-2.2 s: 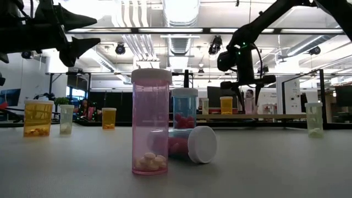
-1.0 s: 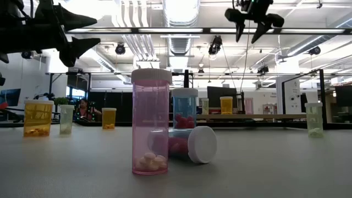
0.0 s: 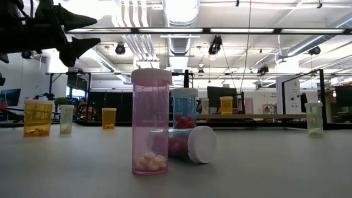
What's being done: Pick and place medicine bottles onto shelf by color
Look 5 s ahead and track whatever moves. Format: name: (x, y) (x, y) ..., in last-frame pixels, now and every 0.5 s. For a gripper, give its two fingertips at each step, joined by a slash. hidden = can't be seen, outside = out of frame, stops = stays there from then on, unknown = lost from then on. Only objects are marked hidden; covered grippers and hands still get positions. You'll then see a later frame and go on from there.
robot's left gripper: (101, 44)/(99, 28) (101, 42)/(98, 25) (100, 29)/(95, 7) (127, 38)/(126, 15) (130, 43)/(132, 10) outside outside outside outside outside outside

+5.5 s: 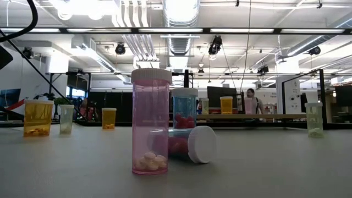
light blue pill bottle with white cap: hidden hidden (58, 74) (120, 55) (188, 36) (204, 25) (204, 18) (205, 17) (208, 19) (224, 30) (239, 41)
robot's left gripper: outside outside outside (124, 58)/(132, 52) (191, 43)/(197, 36) (201, 23)/(205, 17) (201, 21)/(205, 15) (200, 22)/(205, 16) (201, 22)/(206, 14) (201, 23)/(211, 7) (201, 22)/(212, 5)
robot's right gripper: outside outside outside/(231, 0) (234, 21)/(239, 22) (226, 9)/(222, 14) (219, 16)/(216, 23) (204, 20)/(203, 26) (204, 22)/(203, 26) (205, 25)/(205, 27) (220, 33)/(219, 35) (248, 43)/(249, 44)

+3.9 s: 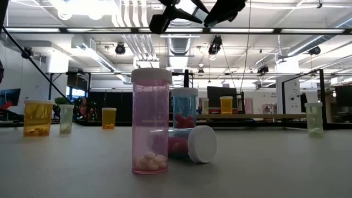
light blue pill bottle with white cap: (205, 16) (220, 28) (236, 39) (246, 48) (237, 42) (231, 16) (227, 6) (226, 12) stops
robot's left gripper: (201, 21)/(205, 15) (202, 22)/(211, 6) (200, 24)/(210, 8) (197, 22)/(208, 7) (194, 24)/(205, 14) (209, 24)/(220, 16) (217, 15)/(227, 5) (217, 16)/(227, 5) (218, 15)/(226, 7) (222, 10)/(226, 5) (222, 10)/(226, 5)
robot's right gripper: (205, 24)/(205, 27) (214, 30)/(214, 32) (243, 40)/(243, 41) (243, 56)/(245, 58) (230, 47)/(232, 50) (223, 12)/(223, 18) (220, 14)/(220, 20) stops

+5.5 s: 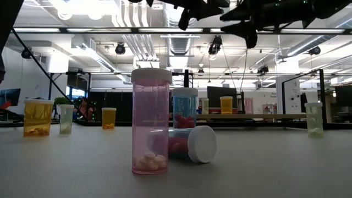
light blue pill bottle with white cap: (225, 8) (225, 24) (228, 23) (230, 22) stops
robot's left gripper: (223, 9)/(226, 5) (222, 23)/(225, 20) (228, 19)/(231, 15) (227, 22)/(230, 19) (226, 23)/(229, 20) (227, 23)/(229, 20) (228, 19)/(230, 16) stops
robot's right gripper: (219, 21)/(220, 30) (243, 12)/(243, 22) outside/(231, 8) (233, 13)/(229, 22) (237, 3)/(232, 14) (231, 4)/(227, 15) (230, 13)/(227, 23) (231, 15)/(228, 22) (233, 15)/(230, 23) (235, 17)/(233, 22) (232, 16)/(230, 21)

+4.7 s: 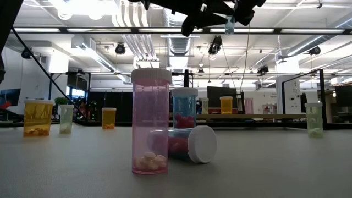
light blue pill bottle with white cap: (231, 20) (231, 21) (231, 22) (232, 20) (233, 17) (233, 2) (233, 2) hidden hidden hidden hidden
robot's left gripper: (226, 22)/(230, 15) (226, 21)/(231, 14) (226, 21)/(230, 16) (227, 17)/(230, 14) (228, 14)/(231, 9) outside outside outside outside outside outside
robot's right gripper: (233, 16)/(231, 21) (235, 17)/(233, 22) (237, 14)/(235, 19) (237, 14)/(235, 19) (241, 0)/(239, 5) outside outside outside outside outside outside

